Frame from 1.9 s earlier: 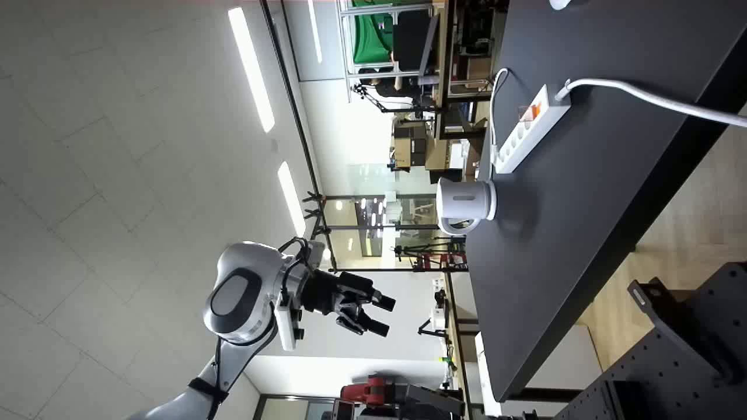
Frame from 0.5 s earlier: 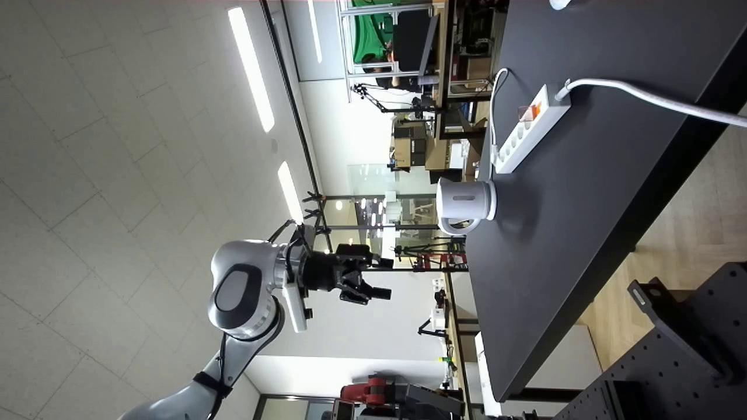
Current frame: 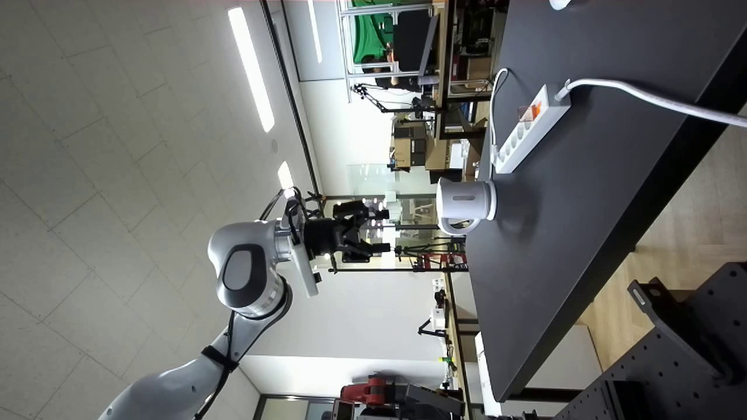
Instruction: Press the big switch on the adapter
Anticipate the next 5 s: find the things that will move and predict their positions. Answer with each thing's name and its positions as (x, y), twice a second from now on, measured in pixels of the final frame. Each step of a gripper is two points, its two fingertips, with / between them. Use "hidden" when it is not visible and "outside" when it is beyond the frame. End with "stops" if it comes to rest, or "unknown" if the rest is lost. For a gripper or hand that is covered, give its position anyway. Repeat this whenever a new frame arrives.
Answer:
gripper: (388, 214)/(390, 245) (388, 203)/(390, 234) (388, 203)/(390, 234) (387, 199)/(390, 230) (387, 153)/(391, 185) (386, 104)/(390, 137) (410, 89)/(410, 105) (417, 92)/(417, 102) (417, 93)/(417, 101) (438, 106)/(438, 106) (457, 120)/(457, 121)

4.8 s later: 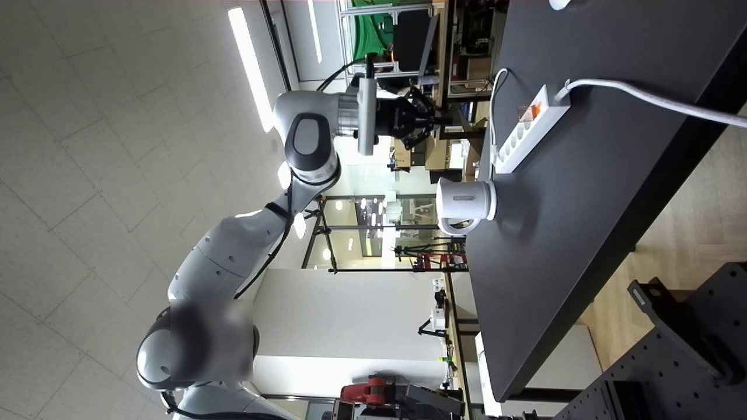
gripper: (453, 120)/(452, 120) (460, 115)/(460, 116) (461, 115)/(461, 115) (480, 106)/(480, 107) (495, 95)/(495, 95) (499, 98)/(499, 98) (499, 99)/(499, 99) (508, 100)/(508, 100) (529, 105)/(529, 105) (532, 107)/(532, 107) (531, 112)/(531, 112)

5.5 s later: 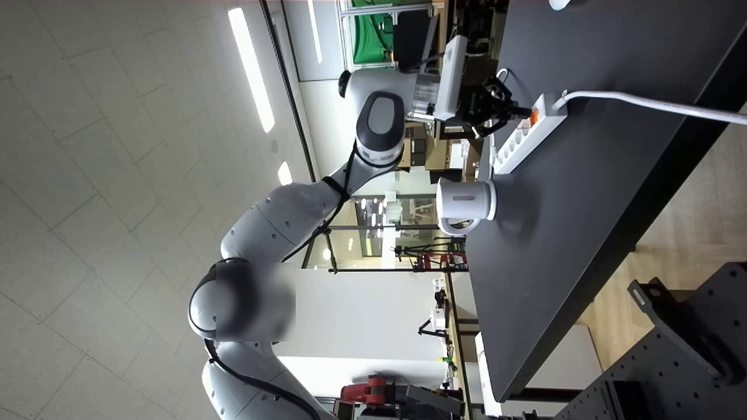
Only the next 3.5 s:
white power strip with orange switch: (530, 134) (530, 134) (530, 134) (530, 135) (531, 138) (532, 143) (530, 149) (530, 149)
gripper: (532, 112)/(532, 113) (535, 113)/(535, 113) (539, 115)/(539, 115) (539, 115)/(539, 116) (541, 121)/(541, 122) (542, 130)/(542, 131) (522, 135)/(522, 136) (467, 126)/(469, 130)

